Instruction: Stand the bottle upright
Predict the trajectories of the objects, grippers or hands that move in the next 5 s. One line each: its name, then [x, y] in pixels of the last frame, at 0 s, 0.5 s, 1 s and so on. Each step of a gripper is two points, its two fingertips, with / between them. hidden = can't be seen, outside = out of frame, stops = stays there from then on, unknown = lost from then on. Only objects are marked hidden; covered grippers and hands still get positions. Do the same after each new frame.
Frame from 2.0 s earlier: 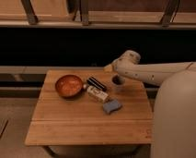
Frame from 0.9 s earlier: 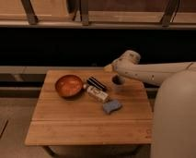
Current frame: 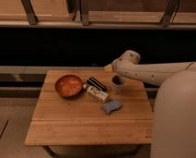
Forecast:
robot's right gripper: [105, 69]/[123, 63] [85, 74]/[102, 65] [81, 85]/[95, 72] [84, 87]/[95, 72] [87, 87]/[96, 73] [88, 84]/[96, 72] [88, 84]/[96, 72] [80, 94]/[86, 81] [78, 97]/[84, 84] [78, 99]/[84, 87] [80, 99]/[86, 87]

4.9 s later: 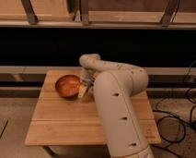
white labeled bottle: [97, 93] [97, 93] [97, 93] [96, 95] [94, 92] [92, 87] [91, 85] [95, 87] [94, 92] [92, 92] [90, 88]
robot's right gripper: [80, 98]/[85, 87] [81, 99]/[87, 88] [83, 98]/[88, 89] [84, 96]/[86, 93] [81, 91]/[82, 91] [74, 80]/[74, 79] [76, 75]/[76, 74] [85, 78]/[86, 77] [83, 90]/[83, 89] [84, 88]/[84, 87] [81, 82]/[82, 80]

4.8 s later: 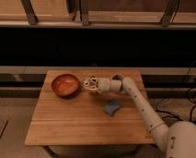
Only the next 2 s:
white labeled bottle: [91, 88] [89, 89] [87, 90] [86, 90] [88, 89]
robot's right gripper: [83, 83]/[83, 82] [80, 80]/[80, 79] [78, 83]/[80, 76] [78, 87]/[82, 72] [78, 88]/[82, 72]

